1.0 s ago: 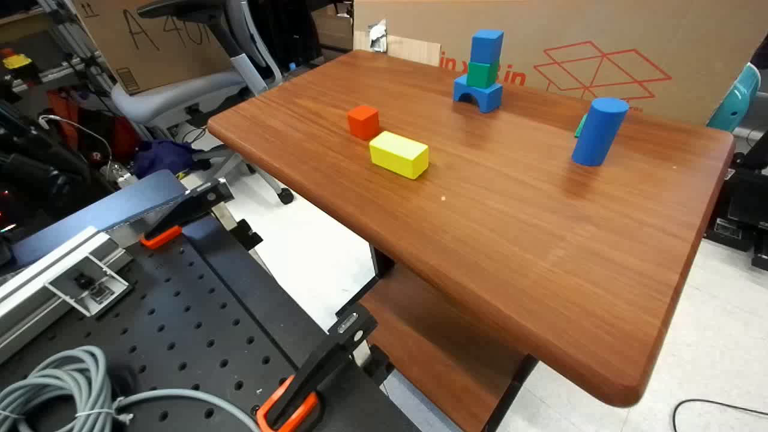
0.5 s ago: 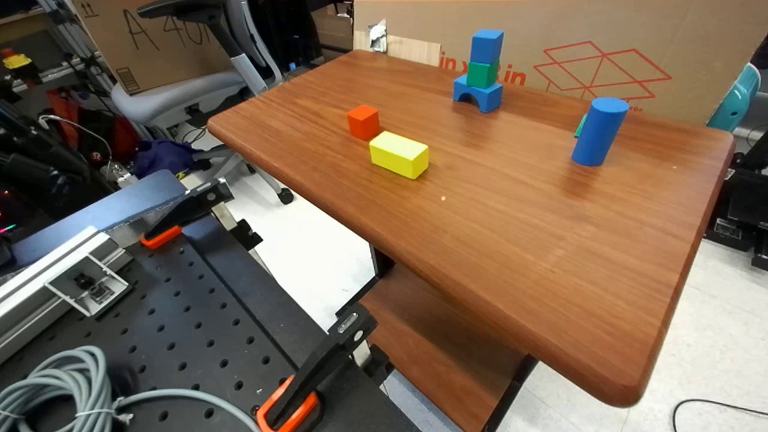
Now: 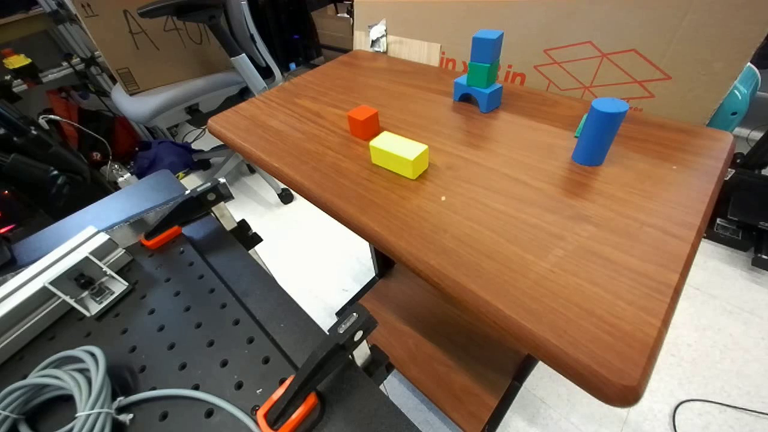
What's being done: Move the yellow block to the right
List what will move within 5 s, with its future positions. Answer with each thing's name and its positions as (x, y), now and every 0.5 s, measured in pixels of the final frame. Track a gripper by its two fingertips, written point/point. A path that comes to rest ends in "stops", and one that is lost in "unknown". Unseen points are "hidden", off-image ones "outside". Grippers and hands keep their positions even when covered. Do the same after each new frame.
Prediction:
yellow rectangular block: (400, 155) (400, 155) (400, 155) (400, 155) (400, 155) (400, 155) (400, 155) (400, 155) (400, 155) (396, 156) (425, 93)
gripper: outside outside outside outside (439, 58)/(357, 41) (441, 105)/(370, 83) (446, 135)/(379, 112) (431, 160)/(369, 136) (429, 166)/(373, 144) (416, 170)/(374, 153) (444, 107)/(396, 92)

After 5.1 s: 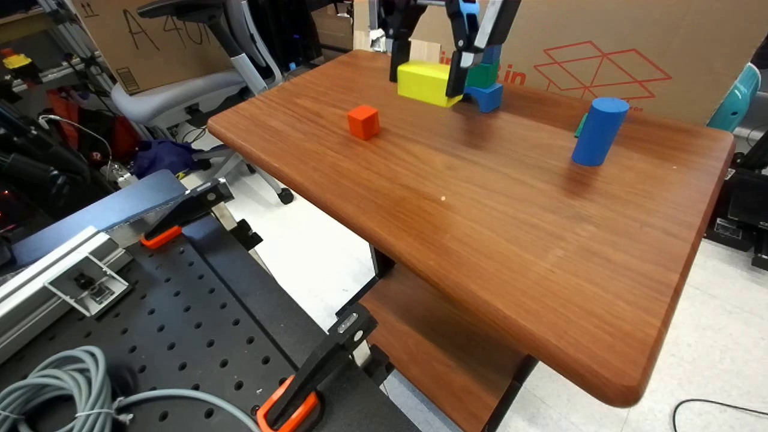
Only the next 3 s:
yellow rectangular block: (430, 84) (467, 81) (504, 78) (514, 107) (532, 134) (528, 150) (526, 164)
gripper: (451, 97)/(403, 83) (497, 78)/(446, 66) (527, 94)/(475, 80) (534, 123)/(485, 107) (554, 149)/(502, 134) (552, 158)/(500, 145) (562, 161)/(491, 148)

